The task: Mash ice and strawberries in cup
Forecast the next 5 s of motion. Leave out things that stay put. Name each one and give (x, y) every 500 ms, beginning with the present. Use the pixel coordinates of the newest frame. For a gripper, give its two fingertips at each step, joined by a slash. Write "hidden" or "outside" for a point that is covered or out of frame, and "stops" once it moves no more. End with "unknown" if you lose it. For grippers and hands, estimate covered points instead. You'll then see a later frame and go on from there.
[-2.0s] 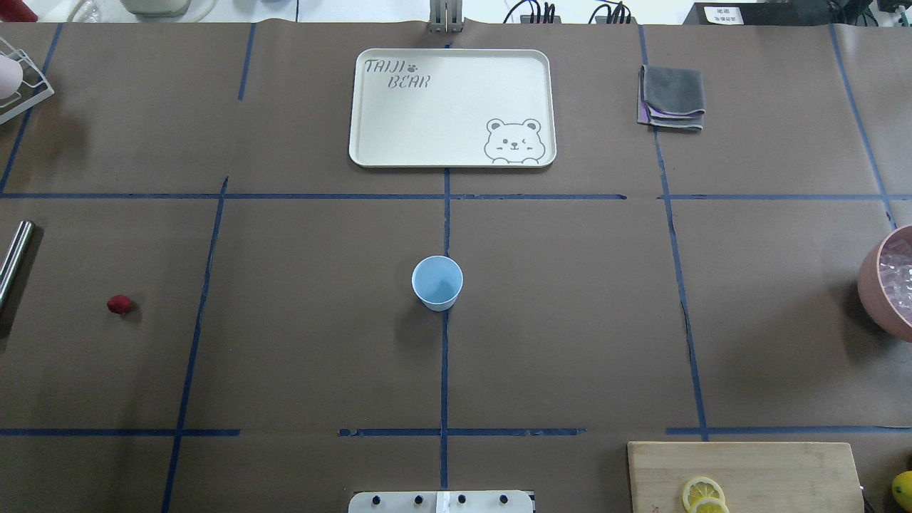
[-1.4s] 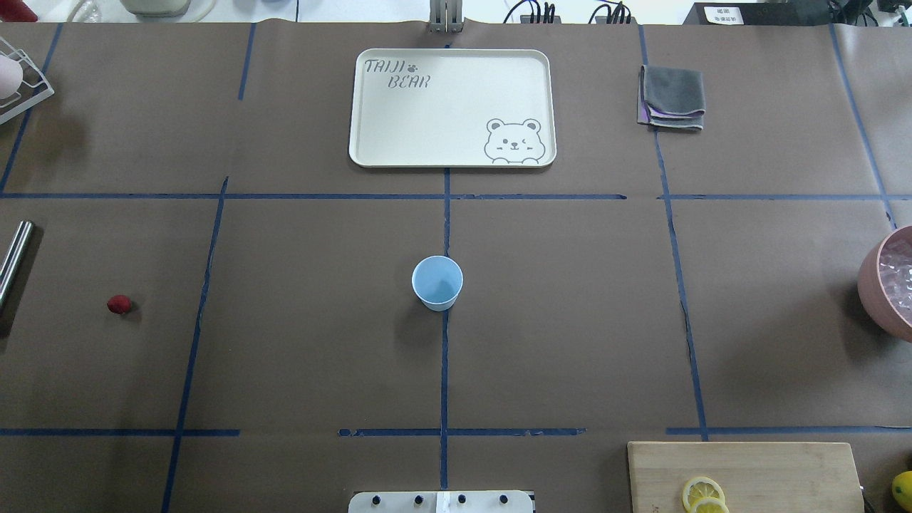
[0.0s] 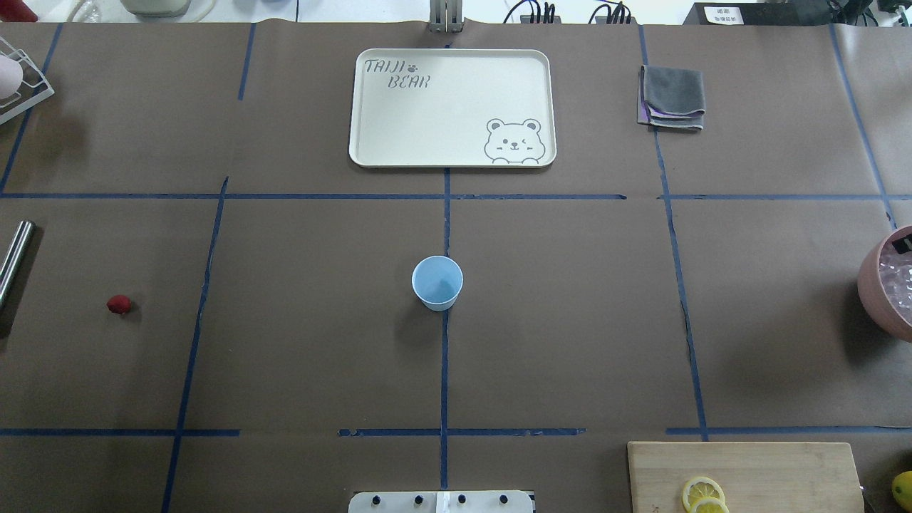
clear ice cube: hidden hidden hidden hidden hidden hidden (747, 198) (595, 234) hidden hidden (440, 291)
robot's right gripper: (896, 249)/outside (898, 274)/outside (903, 282)/outside (909, 274)/outside outside (861, 190)/(873, 186) (743, 198)/(756, 196) (586, 228)/(602, 226) (450, 271)/(465, 270) (425, 277)/(440, 277) (414, 272)/(452, 271)

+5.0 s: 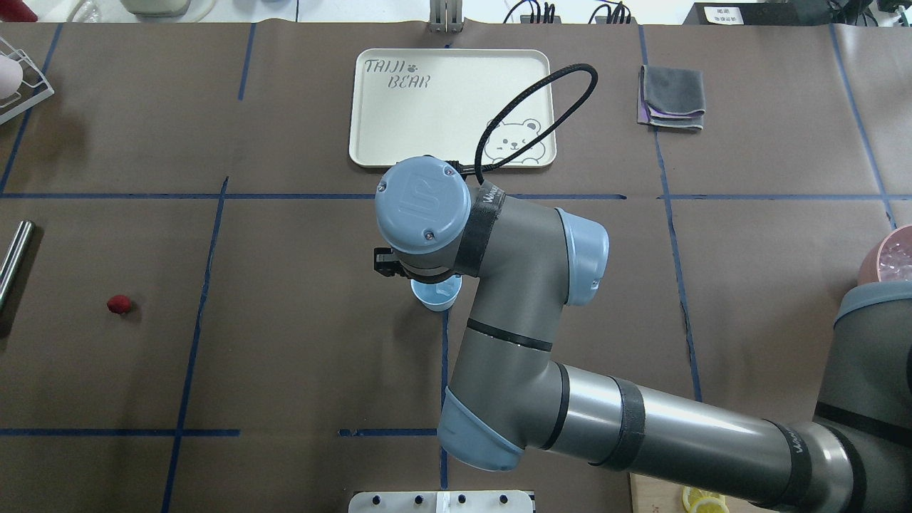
robot's right gripper: (413, 272)/(453, 271) (408, 264)/(468, 262) (521, 231)/(581, 222) (699, 224)/(756, 203) (836, 248)/(885, 224) outside outside outside outside outside outside

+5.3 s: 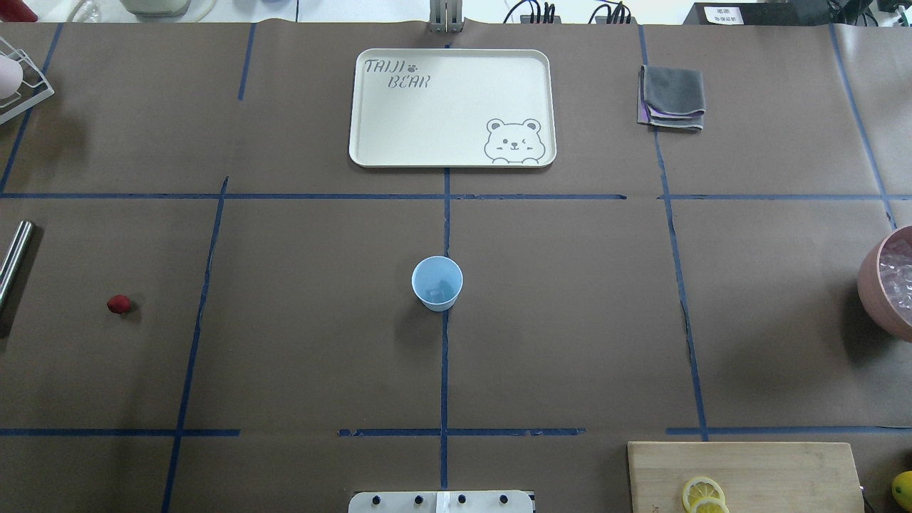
clear ice cube: hidden hidden hidden (785, 205) (620, 230) (455, 255) (443, 269) (436, 281) (430, 292) stops
robot's right gripper: outside outside (905, 254)/outside (781, 203)/(794, 200) (580, 221)/(595, 220) (447, 251)/(461, 252) (423, 275)/(436, 276) (412, 280)/(452, 282) (417, 268)/(476, 269) (533, 238)/(592, 230) (705, 207)/(762, 190)

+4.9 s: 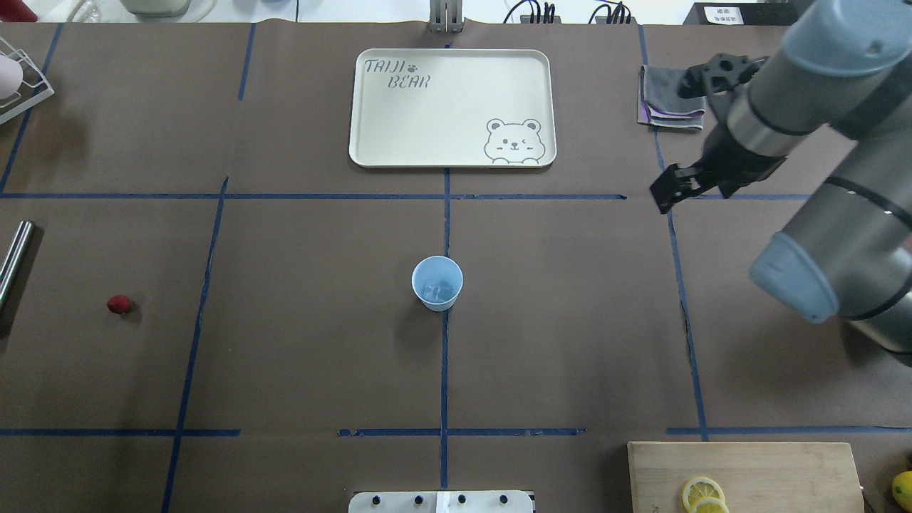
robot's right gripper: (664, 209)/(722, 195) (863, 230)/outside outside outside outside outside outside outside outside outside outside

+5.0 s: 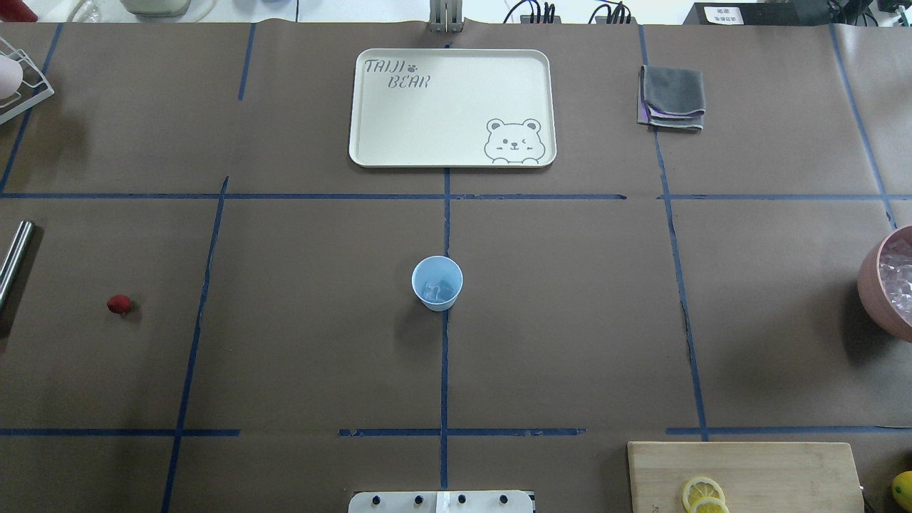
clear ice cube: hidden hidden (812, 208) (691, 212) (549, 232) (445, 261) (435, 287) (436, 296) stops
robot's right gripper: outside outside (838, 217)/(853, 214) (682, 212)/(698, 211) (522, 223)/(539, 224) (429, 260)/(445, 262) (416, 275)/(434, 277) (399, 266)/(457, 271) (467, 178)/(528, 182) (642, 128)/(700, 120) (861, 158)/outside

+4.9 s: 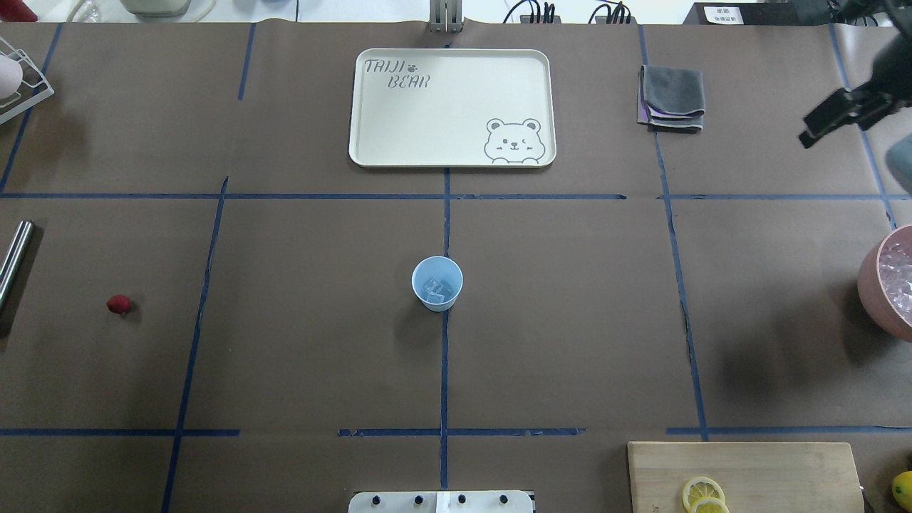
red strawberry: (120, 304) (120, 304) (120, 304) (120, 304) (120, 304) (120, 304) (120, 304) hidden hidden hidden (366, 274)
robot's left gripper: outside outside outside (0, 209)/(55, 217) (69, 256)/(120, 263) (91, 281)/(140, 288) (93, 294)/(139, 301) (107, 302)/(135, 306) (117, 300)/(135, 303) (169, 271)/(191, 273) (336, 277)/(359, 276)
robot's right gripper: (816, 148)/(869, 131) outside outside stops

